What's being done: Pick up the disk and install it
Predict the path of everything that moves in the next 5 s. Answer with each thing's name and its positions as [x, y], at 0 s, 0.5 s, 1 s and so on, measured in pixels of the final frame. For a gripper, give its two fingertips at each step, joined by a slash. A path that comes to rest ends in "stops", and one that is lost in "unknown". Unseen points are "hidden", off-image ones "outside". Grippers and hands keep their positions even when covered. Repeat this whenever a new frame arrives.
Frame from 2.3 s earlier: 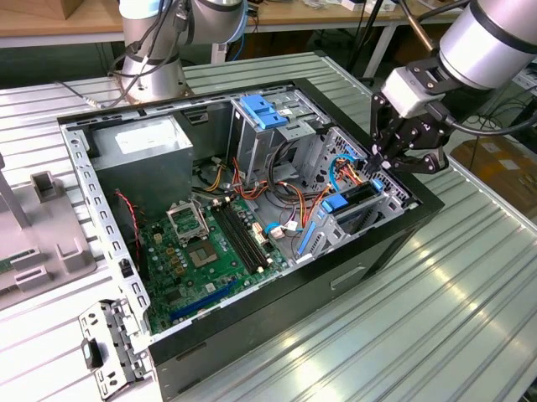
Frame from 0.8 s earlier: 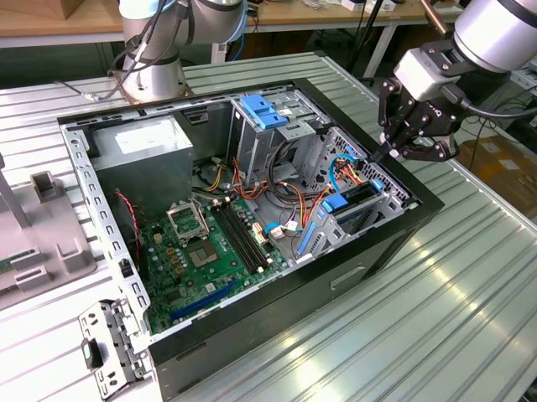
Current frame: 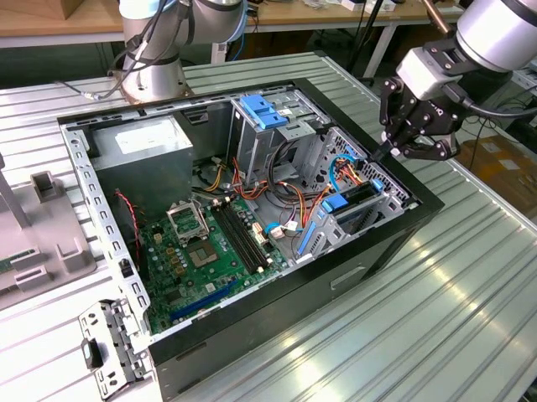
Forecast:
gripper: [382, 155]/[382, 155] [383, 154]/[383, 154] [383, 153]/[383, 153] [384, 152]/[384, 153] [385, 151]/[385, 152] [385, 150]/[385, 150] [386, 149]/[386, 149] [386, 148]/[386, 148] [390, 148]/[390, 148] [394, 152]/[394, 152] [396, 152]/[396, 152]

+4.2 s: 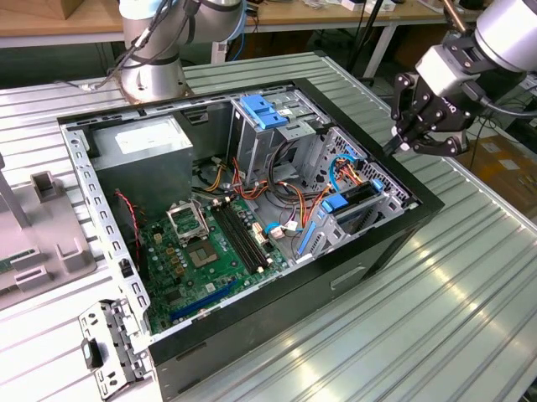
gripper: [392, 150]/[392, 150] [395, 152]/[395, 152] [396, 152]/[396, 152] [396, 152]/[396, 152] [396, 152]/[396, 152] [391, 145]/[401, 160] [390, 143]/[402, 162] [387, 144]/[400, 162] [389, 148]/[403, 166] stops

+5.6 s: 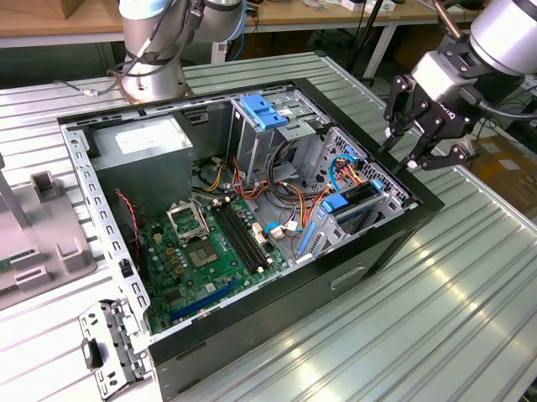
gripper: [385, 150]/[398, 168] [381, 151]/[394, 169] [378, 151]/[391, 170] [375, 152]/[388, 170] [373, 152]/[386, 170] [373, 152]/[386, 170] [372, 152]/[385, 171] [371, 153]/[384, 171] [367, 152]/[380, 170] [364, 155]/[377, 173] [362, 157]/[375, 175]

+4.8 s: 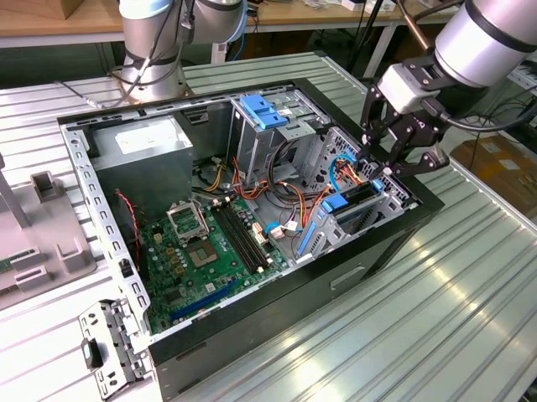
gripper: [363, 156]/[375, 175] [362, 158]/[375, 176] [362, 158]/[374, 176] [365, 163]/[371, 171] [368, 167]/[368, 167] [368, 167]/[368, 168] [363, 160]/[373, 175] [358, 157]/[368, 171] [354, 157]/[363, 172] [352, 159]/[362, 174] [354, 162]/[360, 171]

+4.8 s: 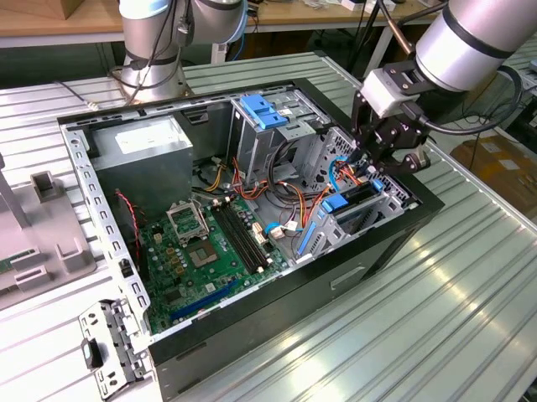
gripper: [353, 160]/[362, 173] [356, 165]/[358, 168] [356, 165]/[358, 168] [357, 166]/[359, 170] [357, 165]/[359, 169] [359, 172]/[362, 175] [358, 176]/[360, 180] [360, 181]/[362, 185] [359, 182]/[361, 186] [358, 184]/[360, 188] [356, 186]/[358, 189]

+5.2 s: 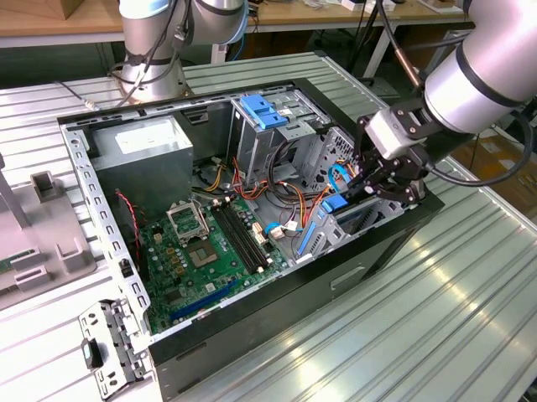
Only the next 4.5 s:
gripper: [355, 187]/[357, 191] [354, 188]/[356, 192] [356, 188]/[358, 191] [360, 184]/[363, 188] [361, 184]/[363, 188] [360, 185]/[363, 189] [359, 183]/[364, 191] [361, 179]/[366, 187] [362, 175]/[367, 183] [363, 177]/[363, 177]

